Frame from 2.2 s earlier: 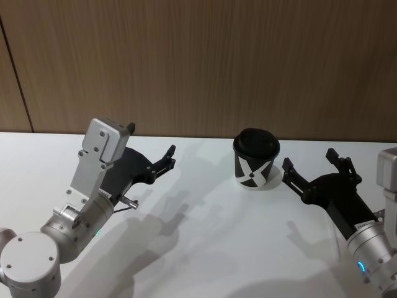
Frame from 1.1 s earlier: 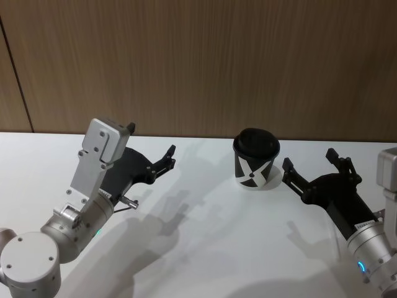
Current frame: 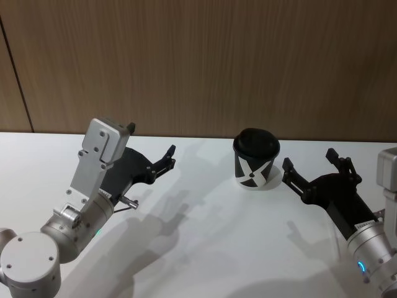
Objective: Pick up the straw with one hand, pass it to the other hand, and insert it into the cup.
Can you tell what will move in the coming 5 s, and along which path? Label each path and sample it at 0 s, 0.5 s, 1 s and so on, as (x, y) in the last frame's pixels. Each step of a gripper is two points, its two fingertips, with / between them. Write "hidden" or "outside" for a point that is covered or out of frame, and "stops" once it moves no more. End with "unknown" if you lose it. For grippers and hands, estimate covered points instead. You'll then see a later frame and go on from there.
robot's right gripper: (287, 161)/(329, 151) (286, 160)/(329, 152) (287, 166)/(331, 160) (294, 179)/(338, 170) (305, 191)/(348, 184) (310, 207)/(354, 202) (316, 223)/(359, 218) (316, 233)/(358, 230) (315, 236)/(357, 233) stops

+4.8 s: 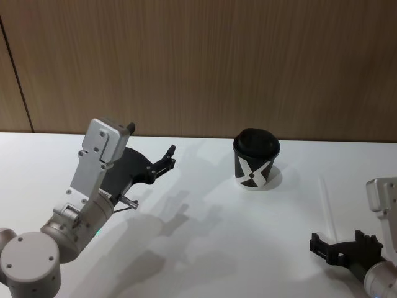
white straw: (329, 217) (329, 217) (329, 217) (329, 217) (329, 216) (326, 215) (326, 215) (323, 215) (318, 199) (316, 178) (315, 156)
robot's right gripper: (315, 237)/(357, 234) (318, 240)/(359, 236) (320, 242)/(359, 237) (328, 241)/(349, 239) (339, 242)/(342, 241) (340, 242)/(341, 242) (340, 242)/(341, 241) (339, 241)/(340, 241) (332, 230)/(333, 230) (339, 210)/(340, 209) (344, 190)/(346, 190)

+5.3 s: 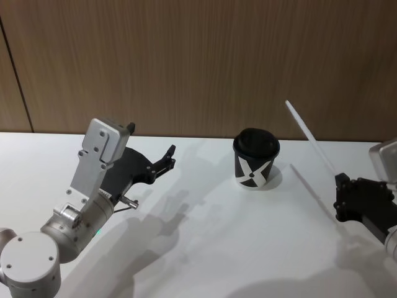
white straw: (315, 143) (288, 129) (263, 118) (248, 118) (244, 118) (240, 119) stops
robot's left gripper: (133, 125)/(172, 147) (133, 125)/(172, 147) (133, 125)/(172, 147) (133, 125)/(172, 147) (133, 125)/(172, 147) (143, 125)/(181, 147) (158, 121)/(195, 143) (169, 113)/(203, 132) (175, 103)/(206, 118) (185, 97)/(214, 107) (197, 94)/(226, 102)
robot's right gripper: (339, 178)/(341, 178) (321, 161)/(323, 160) (300, 156)/(301, 155) (288, 157)/(289, 156) (284, 158)/(285, 156) stops

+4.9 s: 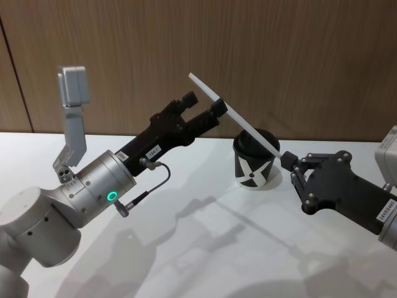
white straw: (240, 119) (240, 119) (240, 119) (240, 119) (240, 119) (239, 120) (238, 121) (238, 122) (237, 122) (233, 127) (229, 127)
robot's left gripper: (195, 95)/(223, 103) (204, 92)/(232, 100) (210, 91)/(238, 98) (210, 92)/(237, 99) (210, 93)/(234, 99) (215, 95)/(226, 98) (216, 97)/(220, 99) stops
robot's right gripper: (283, 158)/(284, 157) (283, 158)/(284, 157) (283, 158)/(284, 157) (283, 158)/(284, 157) (283, 158)/(284, 157) (283, 158)/(284, 157) (283, 158)/(284, 157) (283, 158)/(284, 157) (283, 158)/(284, 157) (274, 163)/(287, 148) (265, 173)/(295, 139)

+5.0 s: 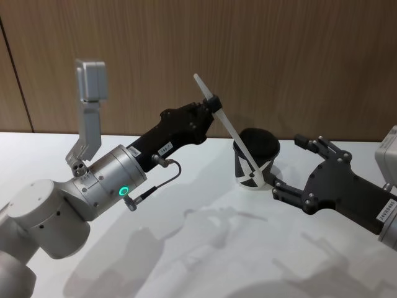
white straw: (229, 127) (227, 115) (232, 95) (241, 86) (250, 86) (258, 87) (263, 91) (265, 93) (267, 96) (268, 100) (269, 110)
robot's left gripper: (216, 99)/(218, 99) (218, 91)/(220, 92) (230, 68)/(232, 69) (241, 58)/(242, 59) (252, 59)/(253, 60) (260, 63)/(261, 64) (264, 68)/(266, 69) (267, 69)/(268, 70) (268, 72)/(269, 73) (269, 78)/(270, 79) (268, 79)/(274, 83)

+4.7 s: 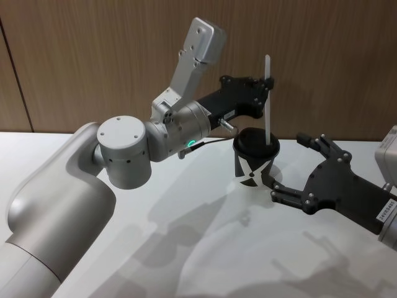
white straw: (268, 102) (269, 116) (270, 129) (272, 142) (272, 142) (272, 142) (272, 142) (272, 142) (272, 142) hidden hidden
robot's left gripper: (269, 79)/(271, 80) (267, 78)/(278, 85) (260, 73)/(287, 91) (257, 71)/(290, 93) (253, 77)/(286, 99) (239, 87)/(272, 108) (226, 104)/(259, 124) (223, 110)/(256, 130) (224, 115)/(256, 135) stops
robot's right gripper: (264, 176)/(298, 137) (264, 176)/(298, 137) (264, 176)/(298, 137) (264, 176)/(298, 137) (263, 169)/(298, 132) (261, 150)/(299, 119) (258, 128)/(298, 103) (252, 118)/(295, 93) (242, 116)/(286, 90) (237, 116)/(282, 89) (236, 116)/(281, 89)

